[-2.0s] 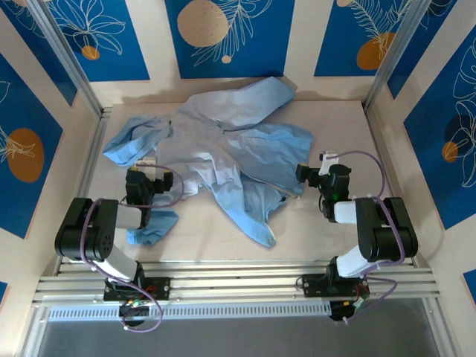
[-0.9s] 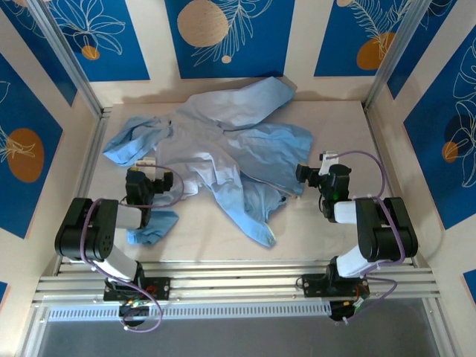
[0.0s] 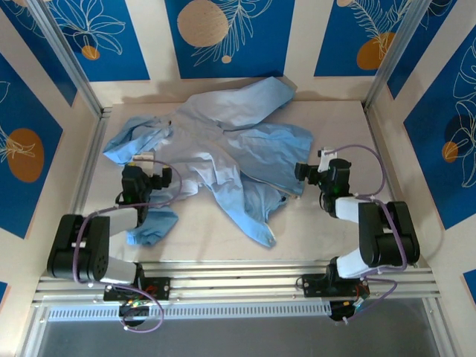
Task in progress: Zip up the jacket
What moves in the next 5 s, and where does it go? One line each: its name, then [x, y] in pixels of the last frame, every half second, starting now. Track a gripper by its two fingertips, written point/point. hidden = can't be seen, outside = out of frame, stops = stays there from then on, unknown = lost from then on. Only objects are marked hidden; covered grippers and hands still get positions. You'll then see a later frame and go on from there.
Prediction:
blue and white zip jacket: [214, 155] [214, 155] [213, 155] [205, 159] [200, 163] [203, 165] [210, 164] [222, 164] stops
robot's left gripper: [140, 164]/[166, 166] [168, 168]/[185, 170] [243, 201]/[255, 207] [212, 203]/[224, 204] [175, 184]/[186, 181] [173, 171]/[185, 169] [201, 163]/[210, 161] [224, 153]/[236, 151] [168, 157]/[189, 159] [162, 204]/[182, 205] [174, 198]/[174, 198]
robot's right gripper: [301, 163]/[324, 163] [277, 144]/[297, 143] [266, 176]/[279, 178] [261, 197]/[269, 198] [219, 205]/[227, 203] [218, 157]/[229, 156] [249, 177]/[258, 180] [251, 186]/[260, 190] [233, 180]/[246, 181] [225, 193]/[229, 193] [226, 185]/[227, 185]

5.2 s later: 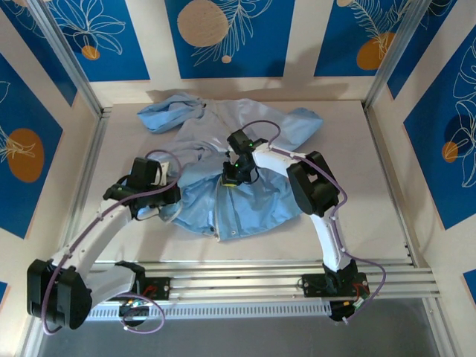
robot's left gripper: [179, 195]/[179, 195] [211, 194]/[211, 194] [217, 187]/[218, 187] [220, 186]/[220, 186] [218, 188]/[218, 188] [214, 186]/[215, 186] [193, 186]/[202, 180] [194, 196]/[200, 193] [194, 198]/[201, 194] [198, 198]/[203, 194] [202, 199]/[202, 199]
robot's right gripper: [225, 184]/[227, 184] [229, 174]/[237, 176] [225, 200]/[232, 202] [222, 197]/[229, 200] [217, 194]/[225, 198] [215, 198]/[217, 199] [225, 183]/[225, 183] [211, 177]/[212, 178] [202, 180]/[202, 180] [199, 182]/[200, 182] [199, 184]/[200, 184]

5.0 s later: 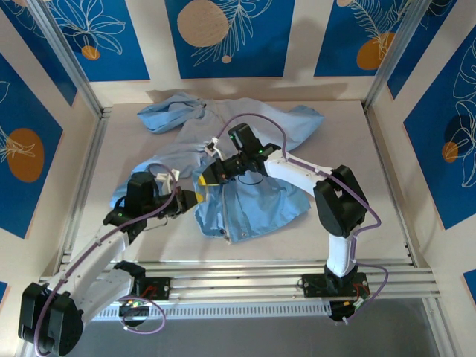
robot's left gripper: [202, 199]/[202, 199] [201, 206]/[201, 206] [202, 210]/[202, 210] [201, 211]/[201, 211] [203, 203]/[203, 203] [213, 202]/[214, 202] [225, 207]/[226, 207] [214, 214]/[214, 214] [202, 221]/[203, 221] stops
robot's right gripper: [199, 184]/[199, 184] [221, 190]/[229, 191] [226, 206]/[237, 205] [231, 218]/[235, 218] [241, 193]/[242, 193] [232, 186]/[232, 186] [235, 182]/[235, 182] [233, 183]/[233, 183] [218, 193]/[227, 192] [216, 206]/[228, 203] [221, 207]/[234, 205]

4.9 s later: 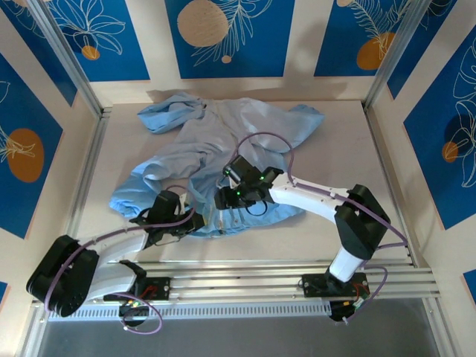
robot's left gripper: [205, 223]/[205, 222] [206, 222]/[206, 222] [206, 219]/[206, 219] [209, 214]/[209, 214] [214, 221]/[214, 221] [214, 221]/[214, 221] [211, 209]/[211, 209] [212, 196]/[212, 196] [212, 195]/[212, 195] [215, 195]/[215, 195] [216, 194]/[216, 194]
robot's right gripper: [219, 204]/[232, 202] [222, 218]/[235, 216] [228, 212]/[229, 212] [228, 211]/[230, 211] [226, 216]/[239, 214] [234, 217]/[234, 217] [231, 206]/[232, 206] [234, 196]/[234, 196] [234, 191]/[235, 191] stops

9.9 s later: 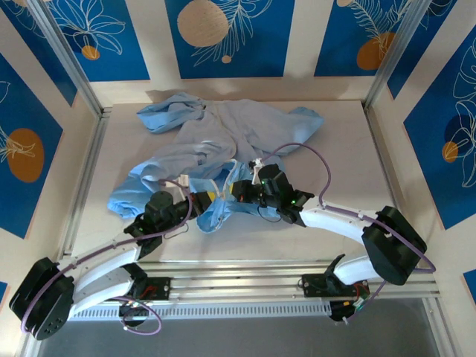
robot's left gripper: [213, 195]/[213, 195] [213, 195]/[213, 195] [213, 194]/[213, 194] [214, 191]/[214, 190] [214, 191]/[214, 191] [214, 192]/[214, 192] [213, 195]/[213, 194] [214, 196]/[214, 196] [217, 200]/[217, 200] [219, 210]/[219, 210] [220, 219]/[220, 219]
robot's right gripper: [232, 187]/[233, 187] [232, 186]/[232, 186] [232, 186]/[232, 187] [232, 187]/[232, 187] [232, 187]/[232, 187] [232, 187]/[232, 187] [232, 187]/[232, 187] [232, 187]/[232, 187] [232, 187]/[232, 187] [231, 191]/[231, 191] [229, 197]/[234, 198]

